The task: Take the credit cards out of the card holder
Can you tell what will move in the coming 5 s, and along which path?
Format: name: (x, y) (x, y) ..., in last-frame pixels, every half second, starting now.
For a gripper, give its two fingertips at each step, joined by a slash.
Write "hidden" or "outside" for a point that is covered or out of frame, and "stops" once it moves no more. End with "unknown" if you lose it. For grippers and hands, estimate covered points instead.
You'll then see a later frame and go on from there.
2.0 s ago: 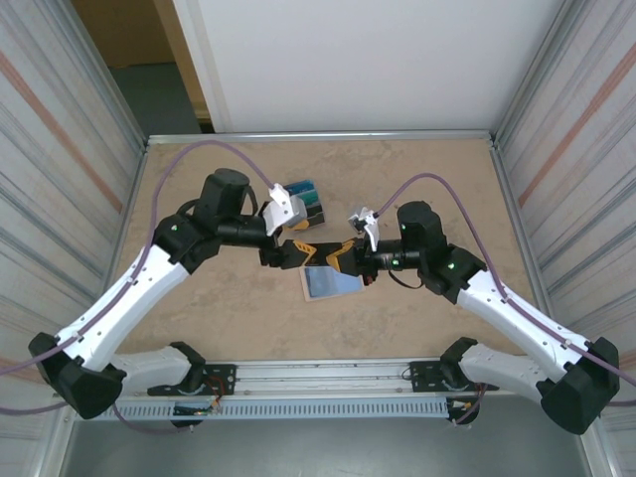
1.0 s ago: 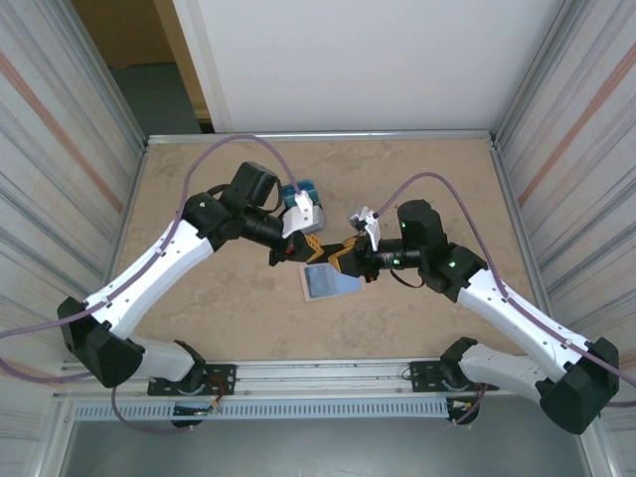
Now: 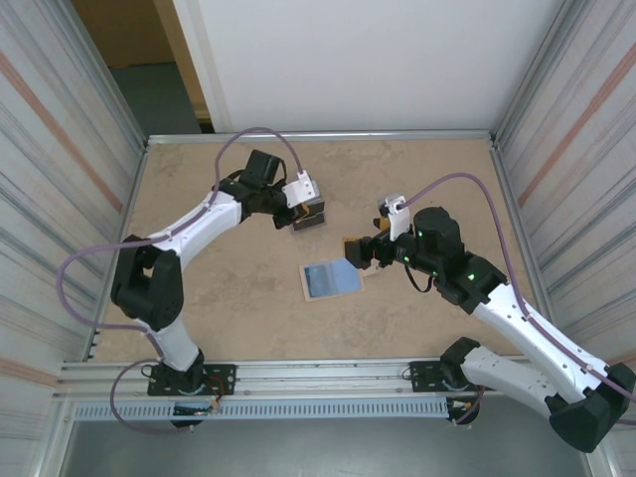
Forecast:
robot's left gripper: (307, 208)/(307, 209) (305, 204)/(305, 205) (307, 206)/(307, 206) (307, 206)/(307, 207) (307, 207)/(307, 209) (305, 204)/(307, 209) (275, 184)/(294, 207) (231, 216)/(265, 226) (224, 228)/(258, 230) stops
robot's right gripper: (345, 236)/(374, 219) (349, 232)/(380, 219) (348, 232)/(380, 219) (347, 232)/(378, 220) (346, 233)/(378, 220) (347, 232)/(378, 220) (346, 235)/(374, 229) (319, 267)/(331, 263) (310, 279)/(317, 276) (308, 284)/(318, 280) (309, 286)/(320, 282)

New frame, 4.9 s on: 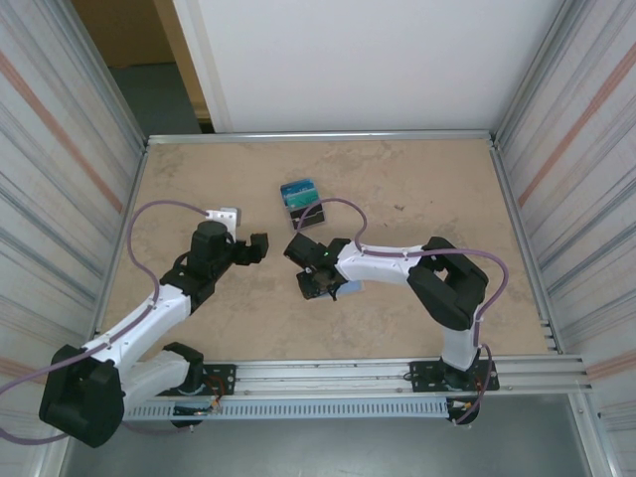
robot's left gripper: (227, 231)/(261, 233) (228, 231)/(262, 234) (239, 229)/(273, 235) (245, 227)/(279, 235) (248, 227)/(282, 235) (243, 227)/(278, 234) (240, 228)/(276, 235) (241, 228)/(276, 234) (244, 228)/(279, 236) (252, 229)/(286, 241) (261, 236)/(294, 250)
robot's right gripper: (308, 286)/(320, 282) (314, 283)/(320, 281) (311, 285)/(313, 285) (317, 282)/(322, 280) (333, 275)/(341, 273) (318, 279)/(326, 277) (305, 290)/(319, 285) (308, 290)/(319, 286) (322, 282)/(326, 280) (337, 275)/(346, 273) (350, 271)/(360, 270)

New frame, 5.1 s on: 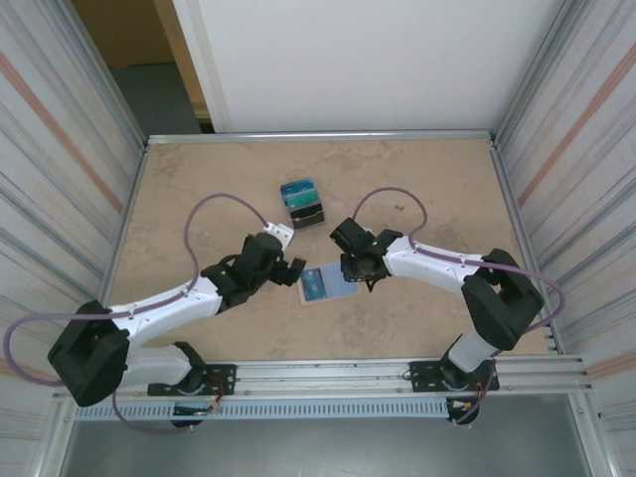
robot's left gripper: (265, 241)/(298, 257) (272, 256)/(301, 273) (274, 261)/(303, 279) stops
robot's right gripper: (351, 269)/(360, 268) (338, 266)/(342, 266) (329, 275)/(332, 276) (322, 279)/(325, 279) (320, 277)/(324, 278) (321, 279)/(324, 279) (321, 278)/(322, 279) (317, 277)/(320, 278) (320, 278)/(320, 278) (325, 278)/(325, 278) (329, 277)/(329, 277)

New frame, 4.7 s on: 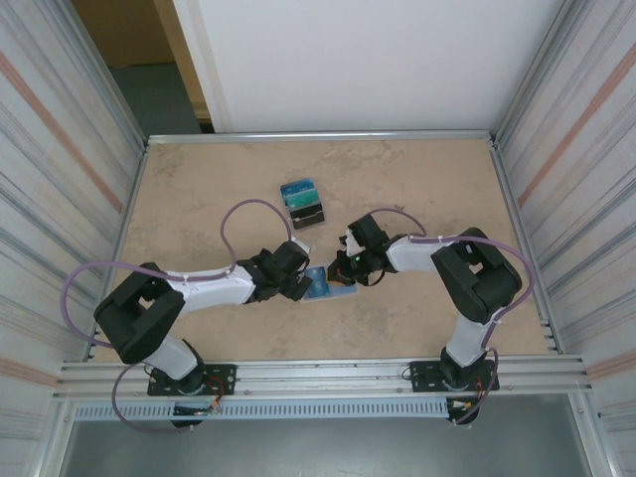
blue credit card: (317, 282) (319, 282) (321, 281) (323, 280) (325, 278) (325, 276) (326, 276) (331, 276) (343, 273) (344, 267) (333, 260)
robot's left gripper: (273, 260)/(302, 279) (274, 259)/(302, 278) (279, 250)/(308, 269) (284, 251)/(311, 272) (290, 253)/(316, 276) (290, 253)/(315, 276) (289, 253)/(315, 275) (289, 253)/(315, 275) (288, 253)/(314, 275) (286, 239)/(315, 260) (292, 226)/(310, 245)
robot's right gripper: (327, 277)/(327, 277) (329, 277)/(329, 277) (331, 277)/(331, 277) (334, 276)/(334, 276) (336, 273)/(336, 273) (329, 269)/(332, 270) (326, 270)/(327, 270) (334, 269)/(334, 269) (347, 267)/(347, 267) (355, 259)/(355, 259) (333, 252)/(333, 252)

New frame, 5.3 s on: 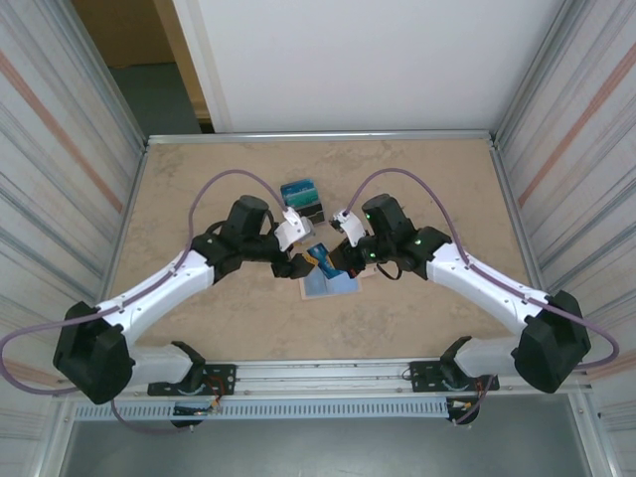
blue credit card: (326, 261) (325, 265) (324, 260) (323, 255) (326, 258) (329, 260) (330, 263) (316, 235) (302, 197) (297, 184) (297, 183)
robot's left gripper: (309, 242)/(317, 262) (323, 266)/(323, 267) (316, 258)/(316, 259) (320, 254)/(320, 255) (322, 252)/(323, 253) (310, 230)/(316, 251) (327, 245)/(328, 261) (323, 246)/(324, 247) (295, 188)/(295, 189) (299, 176)/(300, 176) (300, 183)/(300, 184)
robot's right gripper: (327, 255)/(327, 255) (326, 261)/(326, 260) (332, 261)/(345, 245) (329, 258)/(335, 247) (330, 256)/(330, 256) (333, 260)/(333, 260) (335, 265)/(335, 265) (334, 265)/(342, 250) (339, 247)/(365, 226) (349, 230)/(381, 219) (346, 230)/(379, 220)

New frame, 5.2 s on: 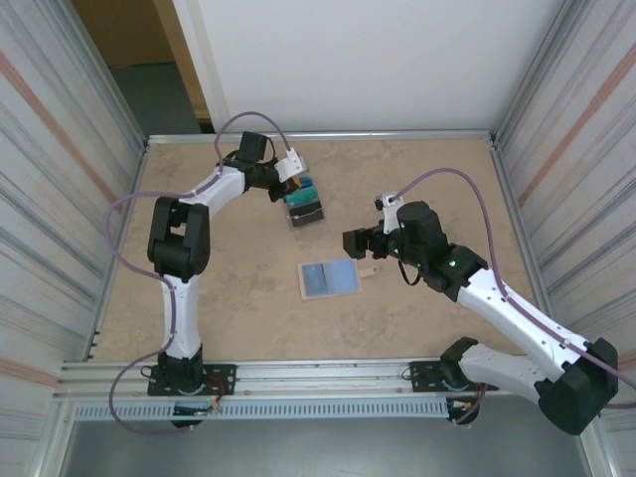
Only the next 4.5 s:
robot's left gripper: (299, 182)/(300, 183) (298, 179)/(300, 184) (276, 152)/(288, 167) (233, 178)/(267, 189) (218, 203)/(254, 207) (218, 207)/(253, 210) (218, 207)/(253, 211) (221, 208)/(256, 212) (227, 208)/(262, 215) (227, 208)/(263, 215)
robot's right gripper: (346, 230)/(379, 220) (343, 233)/(375, 223) (336, 244)/(367, 236) (316, 267)/(332, 261) (304, 285)/(316, 278) (303, 287)/(317, 279) (307, 285)/(316, 280) (312, 281)/(315, 279) (310, 280)/(313, 279) (321, 273)/(330, 270)

